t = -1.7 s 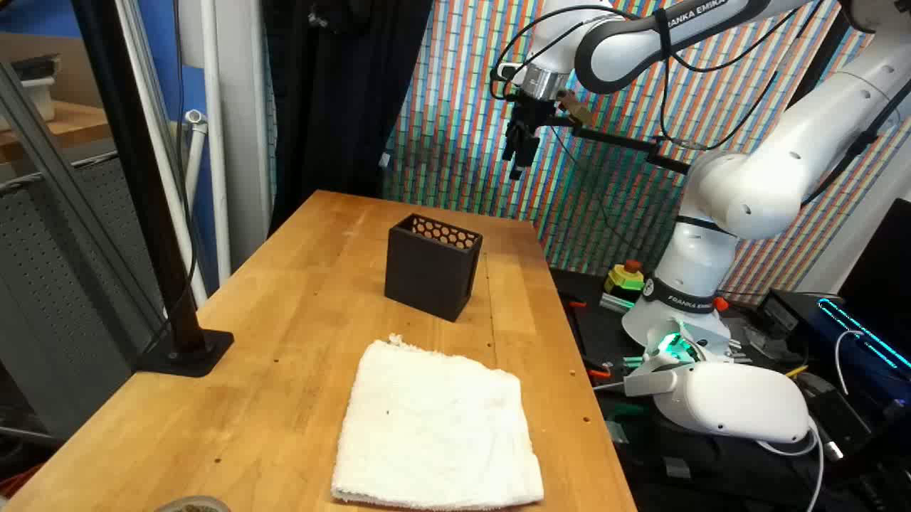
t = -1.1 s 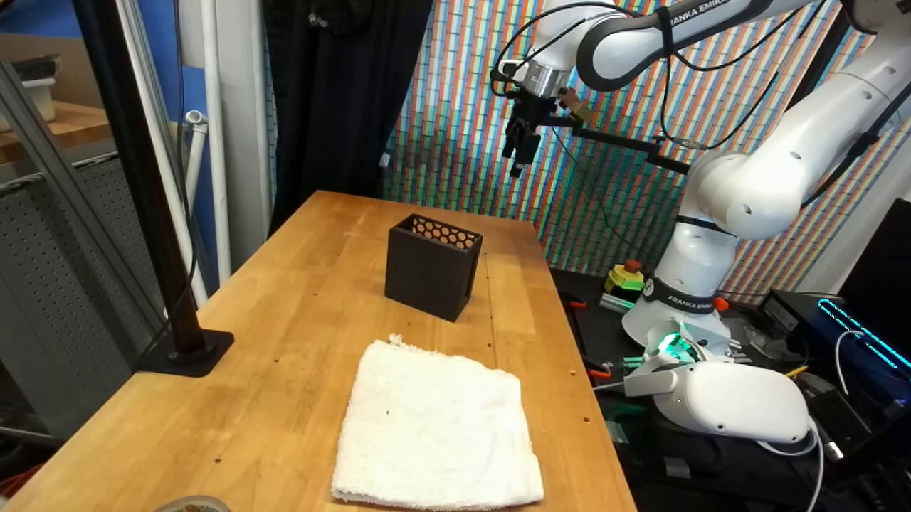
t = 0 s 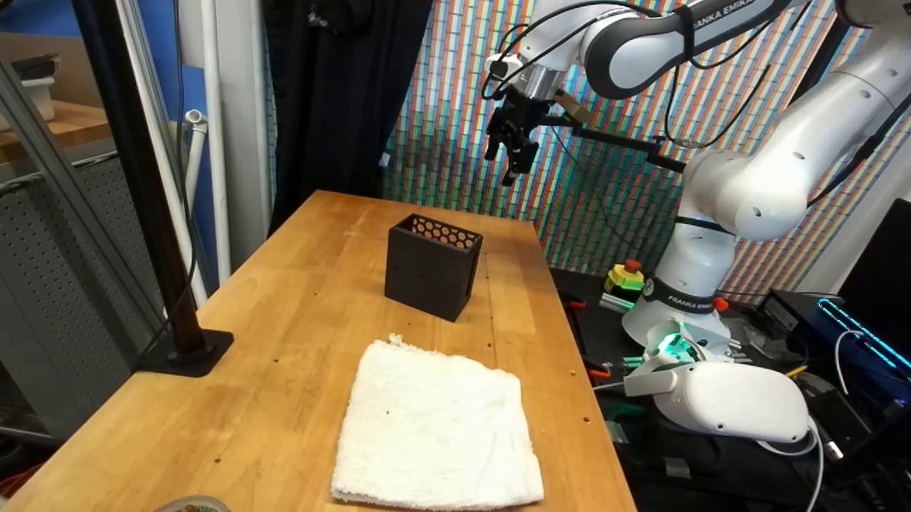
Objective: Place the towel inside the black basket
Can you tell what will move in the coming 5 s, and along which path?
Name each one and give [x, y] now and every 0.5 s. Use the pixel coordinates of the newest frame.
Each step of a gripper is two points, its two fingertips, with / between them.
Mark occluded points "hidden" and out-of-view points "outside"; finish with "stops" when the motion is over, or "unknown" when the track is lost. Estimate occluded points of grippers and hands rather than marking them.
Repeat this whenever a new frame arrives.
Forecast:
white towel: [434, 427] [434, 427] [434, 427] [434, 427] [434, 427] [434, 429] [426, 422] [414, 398] [410, 372] [396, 323] [388, 233]
gripper: [489, 159]/[505, 184] [454, 165]/[489, 200] [402, 194]/[450, 234] [420, 340]/[492, 366] [446, 395]/[513, 396] [429, 392]/[489, 387] [414, 411]/[475, 401] [395, 373]/[446, 365] [409, 357]/[427, 355] [392, 316]/[401, 316] [372, 182]/[380, 187]

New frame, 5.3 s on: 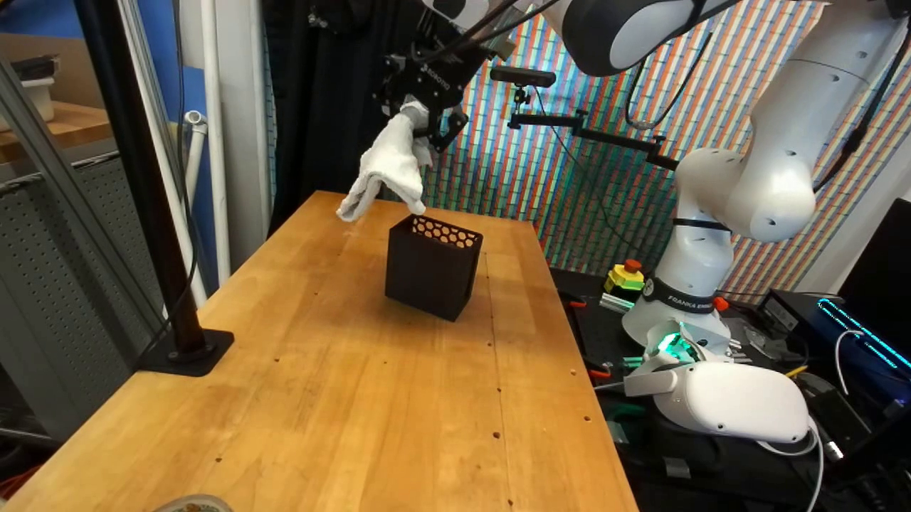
white towel: [390, 162] [419, 213] [420, 230] stops
gripper: [391, 138]/[398, 144] [426, 186]/[433, 190] [432, 207]/[439, 211] [434, 224]/[441, 227] [429, 232]/[436, 235] [425, 236]/[434, 239] [407, 211]/[442, 225] [398, 172]/[439, 194] [410, 187]/[425, 195] [420, 212]/[425, 214] [428, 243]/[433, 245]

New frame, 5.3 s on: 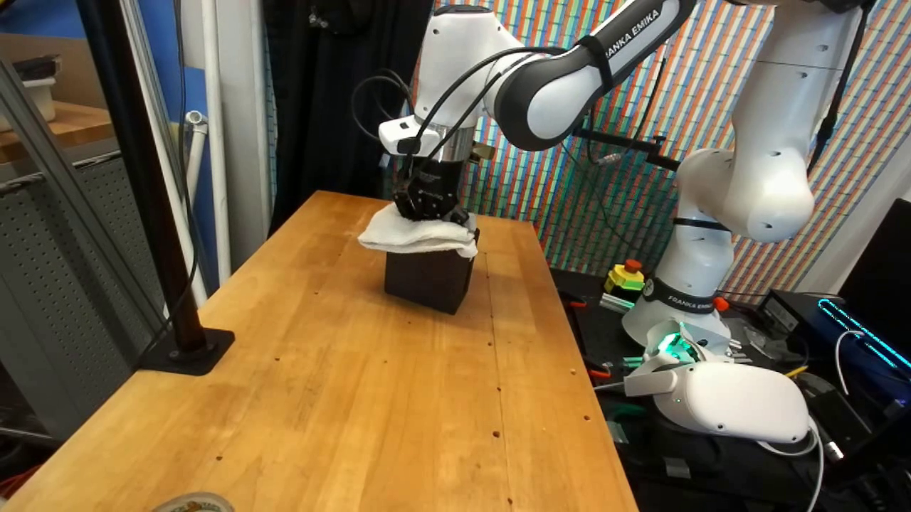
white towel: [419, 233] [414, 224] [418, 218] [421, 213] [421, 212] [421, 212] [421, 212] [420, 213] stops
gripper: [420, 249]/[425, 251] [413, 241]/[418, 244] [419, 224]/[424, 227] [427, 180]/[432, 184] [448, 157]/[452, 161] [453, 175]/[457, 179] [447, 186]/[451, 189] [439, 187]/[443, 190] [432, 203]/[437, 206] [440, 234]/[445, 236] [442, 243]/[447, 245]

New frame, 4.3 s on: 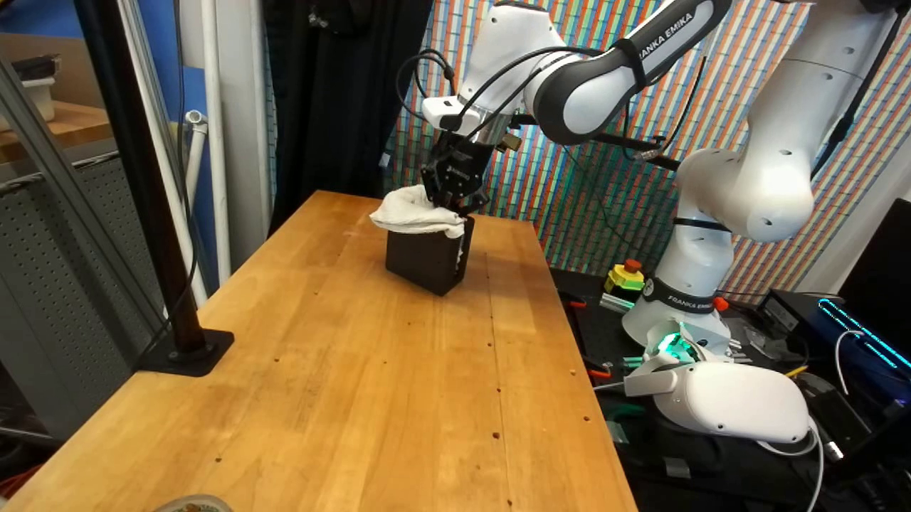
gripper: [437, 226]/[442, 228] [442, 242]/[447, 245] [436, 218]/[441, 220] [438, 183]/[444, 186] [453, 234]/[460, 236] [455, 256]/[461, 258] [449, 250]/[456, 252] [440, 223]/[446, 226] [437, 203]/[443, 206] [439, 202]/[444, 204] [440, 211]/[445, 214]

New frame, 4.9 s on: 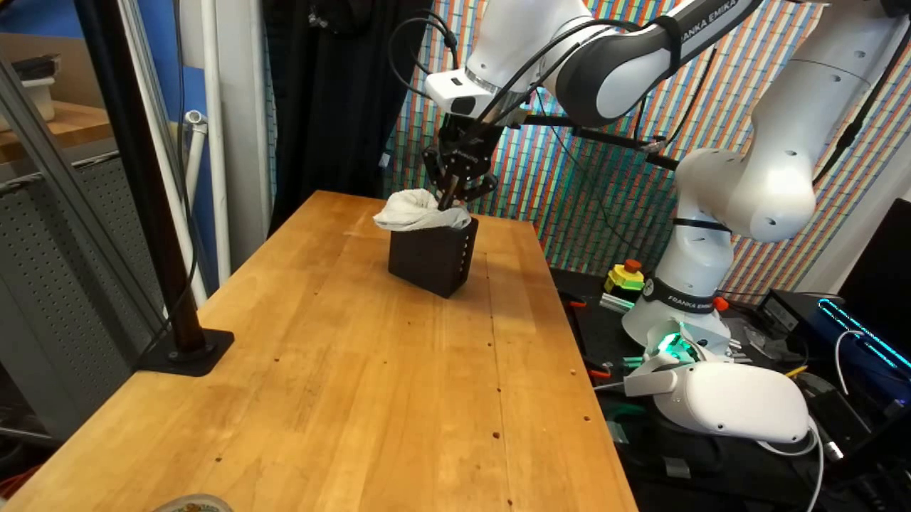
gripper: [440, 209]/[445, 212] [442, 230]/[447, 232] [439, 240]/[444, 242] [440, 245]/[445, 246] [433, 223]/[438, 225] [424, 184]/[430, 187] [404, 185]/[409, 189] [384, 206]/[390, 209] [378, 233]/[384, 235] [376, 236]/[382, 238] [370, 218]/[376, 220]

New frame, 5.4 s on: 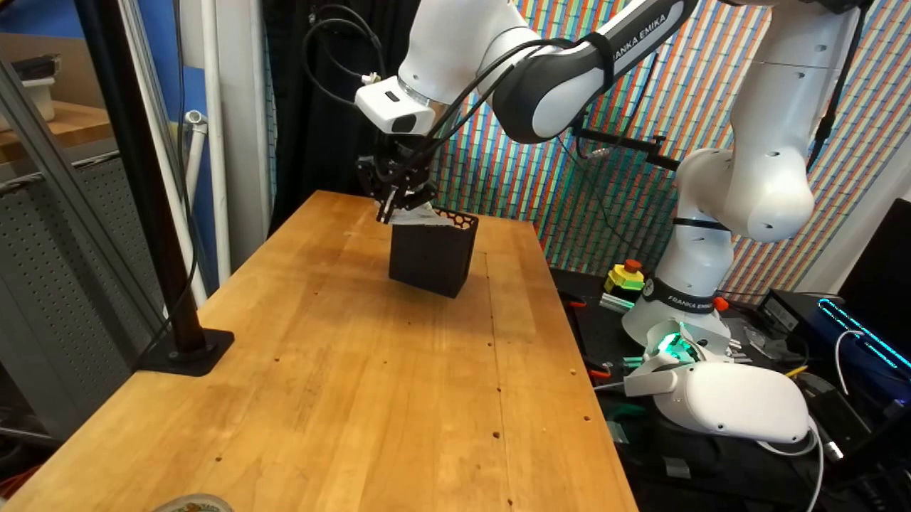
gripper: [378, 217]/[384, 220] [387, 226]/[393, 228] [391, 219]/[397, 221] [393, 210]/[399, 212] [403, 195]/[409, 197] [414, 192]/[420, 194] [421, 193]/[427, 195] [430, 204]/[436, 206] [435, 206]/[440, 208] [428, 221]/[432, 223] [418, 226]/[423, 228]

